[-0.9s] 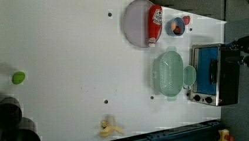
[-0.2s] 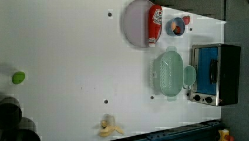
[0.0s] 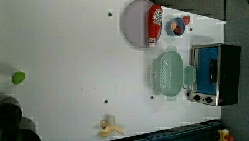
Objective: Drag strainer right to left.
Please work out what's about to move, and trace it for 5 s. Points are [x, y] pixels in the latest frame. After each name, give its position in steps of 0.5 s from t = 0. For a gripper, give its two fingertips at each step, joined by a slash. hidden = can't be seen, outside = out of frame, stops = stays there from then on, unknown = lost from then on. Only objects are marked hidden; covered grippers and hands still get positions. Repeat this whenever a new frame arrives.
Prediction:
green oval strainer: [169, 74] [169, 74] [169, 74] [167, 75] [166, 77] [154, 80] [140, 80] [129, 80] [121, 81] [112, 82] [104, 82]
black robot gripper: outside [177, 76]/[185, 91] [165, 68]/[170, 84] [161, 69]/[164, 85] [157, 70]/[159, 86] [144, 72]/[146, 89] [129, 72]/[131, 90] [116, 71]/[118, 89] [106, 71]/[108, 90] [97, 72]/[99, 91] [88, 73]/[90, 92]

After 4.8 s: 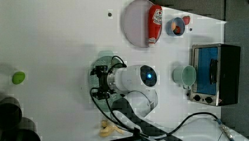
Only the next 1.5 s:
green oval strainer: [107, 83] [100, 82] [96, 82] [96, 82]
black robot gripper: [91, 73]/[93, 92] [83, 74]/[86, 93] [89, 75]/[94, 94] [159, 43]/[167, 65]

